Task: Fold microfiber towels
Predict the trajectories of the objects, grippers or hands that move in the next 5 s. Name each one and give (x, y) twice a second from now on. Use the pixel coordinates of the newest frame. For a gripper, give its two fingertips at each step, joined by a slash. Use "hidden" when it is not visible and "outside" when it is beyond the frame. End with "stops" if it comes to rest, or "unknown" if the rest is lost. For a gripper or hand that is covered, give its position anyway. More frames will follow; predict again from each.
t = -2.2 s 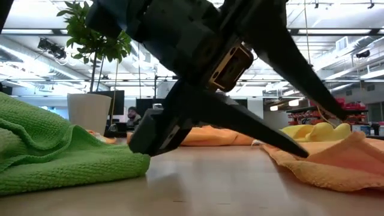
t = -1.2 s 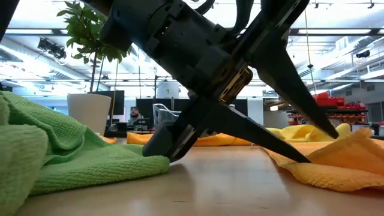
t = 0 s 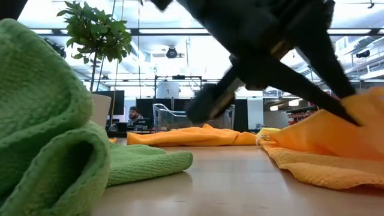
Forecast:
orange microfiber towel: (335, 143) (329, 155) (327, 166) (327, 166) (327, 166) (328, 166) (332, 166) (335, 166) (332, 144) (326, 108) (323, 108)
robot's left gripper: (357, 125)/(360, 123) (300, 152)/(320, 143) (226, 102)/(246, 91) (330, 28)/(335, 18) (359, 77)/(338, 76) (363, 113)/(339, 122) (326, 161)/(301, 170) (295, 198)/(268, 209) outside (280, 177)/(279, 176) (291, 73)/(292, 72)

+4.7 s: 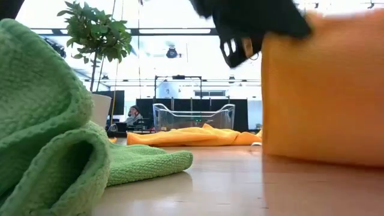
orange microfiber towel: (324, 93) (322, 125) (317, 137) (315, 117) (316, 89) (303, 133) (304, 143) (304, 147) (304, 147) (304, 148) (306, 150)
robot's left gripper: (302, 39)/(302, 37) (277, 113)/(278, 112) (282, 120)/(283, 120) (287, 57)/(288, 57) outside (249, 97)/(250, 97) (240, 122)/(241, 122) (223, 125)/(233, 121) (243, 114)/(252, 109) (258, 130)/(259, 130) (251, 155)/(251, 155)
robot's right gripper: outside outside outside outside outside outside (363, 131)/(363, 131) (368, 133)/(368, 133) (367, 129)/(369, 132) (348, 99)/(351, 105) outside

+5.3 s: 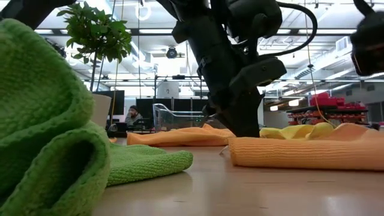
orange microfiber towel: (308, 150) (310, 151) (310, 152) (311, 151) (316, 151) (322, 153) (325, 155) (322, 153) (321, 152) (328, 152) (354, 152)
orange microfiber towel: (193, 137) (193, 137) (193, 137) (193, 137) (193, 137) (193, 137) (193, 137) (193, 137) (193, 137) (189, 135) (175, 128)
robot's left gripper: (252, 156)/(253, 156) (259, 132)/(260, 132) (269, 113)/(270, 112) (273, 172)/(273, 172) (286, 118)/(287, 118) (292, 161)/(293, 161) (290, 112)/(291, 112) (268, 125)/(268, 124) (191, 110)/(194, 109) (170, 145)/(176, 144) (176, 98)/(177, 96)
robot's right gripper: outside outside (358, 131)/(358, 131) (368, 148)/(368, 148) (372, 112)/(372, 112) outside outside outside (353, 84)/(353, 84) (376, 149)/(376, 149) outside

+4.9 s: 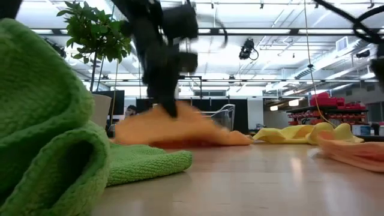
orange microfiber towel: (177, 128) (167, 128) (159, 128) (158, 129) (157, 130) (160, 125) (161, 124) (154, 107) (183, 95) (199, 84) (189, 68)
robot's left gripper: (174, 115)/(175, 115) (128, 61)/(127, 58) (99, 101)/(89, 70) (68, 100)/(50, 70) (61, 102)/(43, 77) (89, 76)/(72, 54) (91, 87)/(74, 71) (97, 75)/(96, 74) outside (180, 15)/(180, 15) outside
robot's right gripper: outside (362, 59)/(362, 60) (233, 88)/(233, 98) (213, 113)/(208, 119) (221, 130)/(217, 134) (230, 120)/(229, 120) (230, 119)/(230, 119) (236, 116)/(236, 116) outside outside outside

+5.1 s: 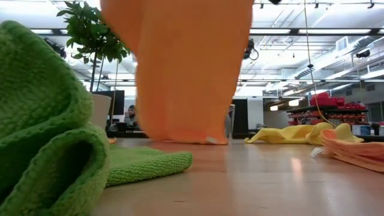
orange microfiber towel: (187, 65) (180, 79) (192, 73) (206, 79) (217, 107) (240, 121) (233, 121) (220, 118) (204, 107) (192, 120) (190, 134)
robot's left gripper: outside (108, 7)/(108, 6) (172, 12)/(172, 12) outside (118, 63)/(118, 58) (80, 59)/(35, 15) (76, 124)/(25, 120) (60, 98)/(53, 95) (113, 18)/(112, 17) (124, 90)/(124, 90) (130, 112)/(130, 112)
robot's right gripper: outside (302, 2)/(302, 2) (244, 12)/(244, 12) outside (339, 66)/(339, 66) (327, 59)/(327, 60) (325, 60)/(325, 60) (327, 60)/(327, 61) (311, 55)/(311, 55) (249, 102)/(249, 102) (243, 123)/(243, 123)

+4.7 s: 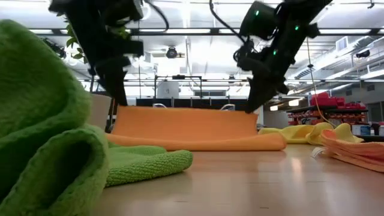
orange microfiber towel: (189, 130) (191, 137) (192, 143) (193, 143) (194, 143) (193, 143) (194, 141) (199, 141) (203, 142) (218, 149) (218, 149)
green microfiber towel: (63, 132) (63, 132) (63, 132) (63, 132) (63, 132) (63, 132) (63, 132) (60, 131) (57, 130) (54, 127) (54, 127)
robot's left gripper: (125, 107)/(125, 107) (130, 112)/(132, 113) (131, 116)/(133, 116) (135, 146)/(135, 146) (185, 111)/(185, 111) (144, 129)/(144, 129) (157, 137)/(157, 137) (152, 93)/(152, 92) (19, 161)/(18, 161) (106, 101)/(106, 101) (147, 121)/(139, 121)
robot's right gripper: (249, 113)/(249, 113) (243, 120)/(243, 121) (237, 97)/(244, 104) (256, 137)/(257, 137) (251, 120)/(251, 120) (251, 117)/(251, 117) (252, 141)/(252, 141) (239, 92)/(239, 92) (220, 150)/(220, 150) (260, 96)/(260, 96) (277, 91)/(277, 91)

